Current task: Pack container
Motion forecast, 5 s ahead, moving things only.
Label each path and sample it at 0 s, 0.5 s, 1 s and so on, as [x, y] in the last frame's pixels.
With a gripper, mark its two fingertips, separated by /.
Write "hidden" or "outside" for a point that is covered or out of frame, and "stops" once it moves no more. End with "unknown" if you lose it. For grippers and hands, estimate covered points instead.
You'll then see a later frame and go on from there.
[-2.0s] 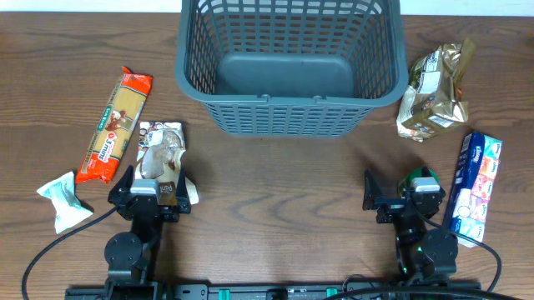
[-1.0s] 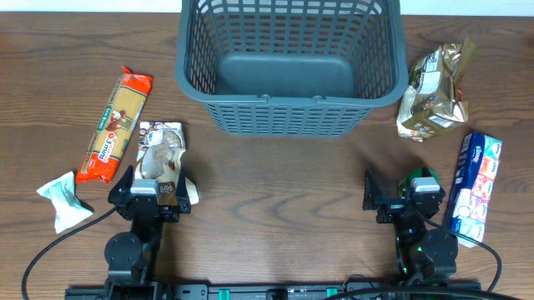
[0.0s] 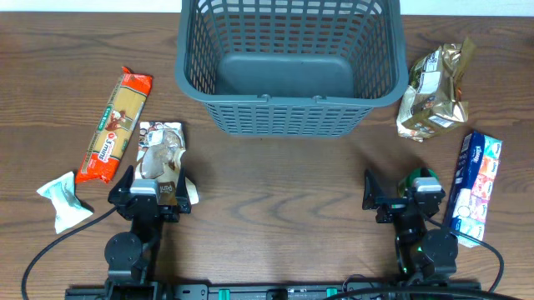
gold foil bag: [434, 92] [434, 92] [434, 92] [434, 92] [434, 92] [433, 92] [431, 93] [428, 94] [426, 94] [428, 94] [443, 84]
robot's left gripper: [137, 172]/[182, 177] [133, 168]/[177, 169] [137, 142]/[182, 144] stops
robot's right gripper: [371, 171]/[414, 169] [390, 150]/[436, 152] [425, 87]/[477, 99] [477, 52]/[527, 74] [464, 51]/[503, 72] [443, 71]/[477, 91] [423, 84]/[447, 97] [427, 88]/[428, 88] [427, 88]/[428, 89] [430, 89]/[430, 89] [450, 77]/[451, 77]

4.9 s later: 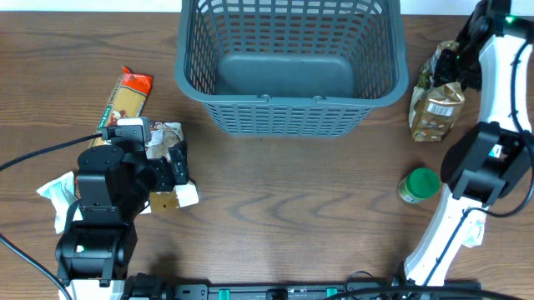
gold foil bag: [436, 93] [452, 50] [385, 25] [301, 47] [299, 64] [297, 73] stops
robot's right gripper: [444, 83]/[445, 83] [484, 24]/[485, 24] outside [296, 53]/[296, 53] [283, 91]/[301, 58] [330, 4]/outside [484, 60]/[529, 94] [454, 133]/[494, 167] [418, 160]/[450, 189] [405, 171]/[435, 198] [408, 174]/[429, 193]

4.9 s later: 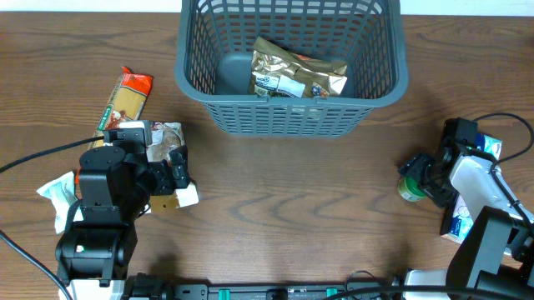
green-lidded jar: [418, 185] [419, 185] [419, 185] [420, 182] [451, 111] hidden hidden hidden hidden [312, 54] [312, 54]
robot's right gripper: [407, 174]/[430, 194] [409, 175]/[426, 191] [408, 175]/[426, 191] [410, 172]/[428, 188] [443, 113]/[467, 129] [416, 18]/[454, 15] [302, 34]/[326, 19] [283, 79]/[312, 59] [312, 21]/[358, 6] [469, 43]/[524, 74] [528, 116]/outside

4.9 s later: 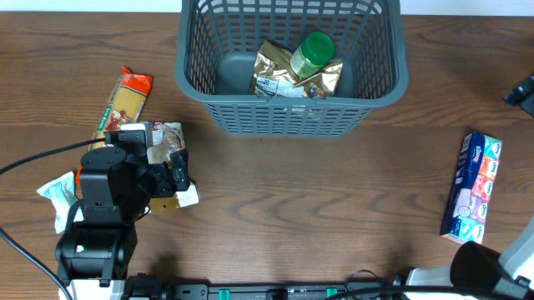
green-lidded jar: [312, 54] [312, 54] [312, 54] [312, 54] [312, 54] [312, 54] [312, 54] [312, 54] [312, 38] stops
blue tissue multipack: [472, 188] [472, 188] [472, 188] [471, 188] [472, 186] [474, 150] [452, 65] [342, 40] [300, 50] [302, 68] [299, 94]
robot's right gripper: [525, 104]/outside [498, 159]/outside [464, 173]/[495, 202] [454, 177]/[480, 201] [466, 189]/[468, 190] [461, 168]/[463, 169] [456, 41]/[459, 40] [335, 28]/[336, 26] [298, 61]/[299, 60] [304, 64]/[305, 63] [308, 101]/[308, 99]

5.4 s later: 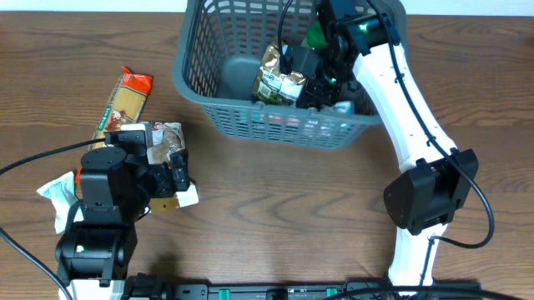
orange spaghetti packet: [114, 125] [114, 125] [114, 125] [114, 125] [114, 125] [114, 125] [114, 125] [116, 125] [113, 123] [115, 112] [99, 76]
robot's left gripper: [142, 152]/[186, 154] [140, 155]/[185, 157] [53, 118]/[111, 108] [68, 84]/[117, 94] [75, 106]/[115, 115] [94, 109]/[129, 120] [102, 116]/[135, 126] [108, 122]/[140, 131] [122, 125]/[126, 125] [134, 123]/[138, 123] [78, 67]/[84, 66]
robot's right gripper: [299, 112]/[312, 78] [294, 35]/outside [478, 16]/[530, 37] [496, 36]/outside [509, 34]/outside [517, 25]/outside [517, 25]/outside [518, 25]/outside [517, 26]/outside [515, 31]/outside [512, 34]/outside

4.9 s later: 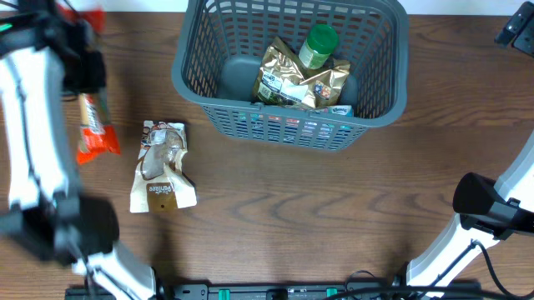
orange spaghetti packet: [91, 86] [129, 37] [259, 40] [283, 80] [275, 108] stops
robot's left gripper: [93, 81]/[98, 81] [144, 10]/[150, 16] [275, 30]/[276, 36] [277, 90]/[277, 94] [278, 74]/[274, 117] [239, 15]/[259, 63] [59, 90]/[121, 89] [122, 138]/[164, 138] [142, 159]/[179, 162] [155, 163]/[190, 169] [161, 164]/[182, 167]
robot's right gripper: [513, 33]/outside [504, 34]/outside [500, 37]/outside stops

